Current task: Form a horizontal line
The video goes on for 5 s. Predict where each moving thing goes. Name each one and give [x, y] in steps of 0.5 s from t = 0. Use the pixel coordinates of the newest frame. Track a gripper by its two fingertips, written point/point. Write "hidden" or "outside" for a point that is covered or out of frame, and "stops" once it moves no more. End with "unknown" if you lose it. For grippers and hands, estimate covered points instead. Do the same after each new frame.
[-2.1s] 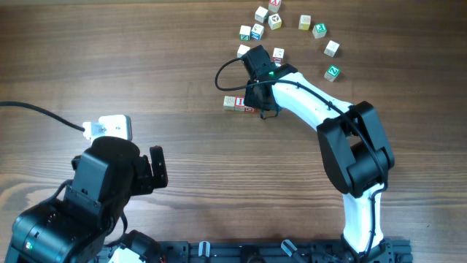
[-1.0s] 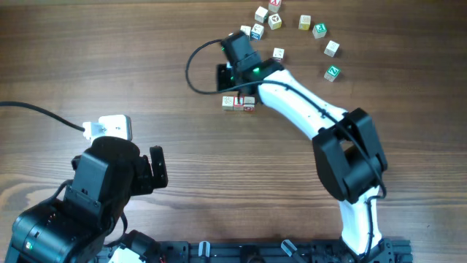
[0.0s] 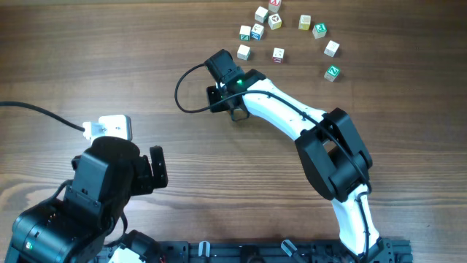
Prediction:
robot's right gripper: [219, 100]/[220, 100] [221, 100]/[222, 100] [223, 81]/[223, 81] [245, 75]/[245, 75] [244, 77]/[244, 77] [246, 80]/[246, 80] [250, 78]/[250, 78] [317, 51]/[318, 52] [401, 82]/[454, 107] [386, 85]/[423, 101] [242, 56]/[242, 56]

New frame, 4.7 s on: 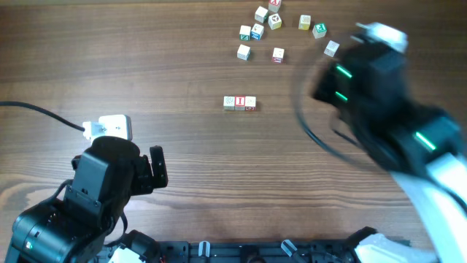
robot's right gripper: [326, 63]/[327, 64] [216, 75]/[217, 75] [216, 101]/[216, 101] [225, 100]/[225, 100] [219, 89]/[219, 89] [283, 80]/[284, 80] [301, 61]/[304, 62] [356, 39]/[406, 47] [355, 40]/[405, 47] [407, 42]/outside outside

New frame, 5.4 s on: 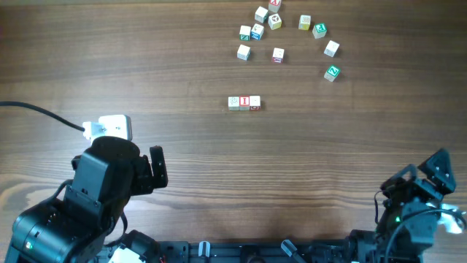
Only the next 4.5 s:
robot's left gripper: [110, 154]/[159, 150] [110, 154]/[159, 150] [110, 154]/[159, 150] [110, 154]/[159, 150] [110, 154]/[159, 150] [111, 160]/[160, 159] [115, 142]/[157, 140] [119, 142]/[159, 142] stops
robot's right gripper: [445, 151]/[414, 166] [444, 134]/[416, 139] [361, 125]/[393, 130] [347, 132]/[385, 135] stops

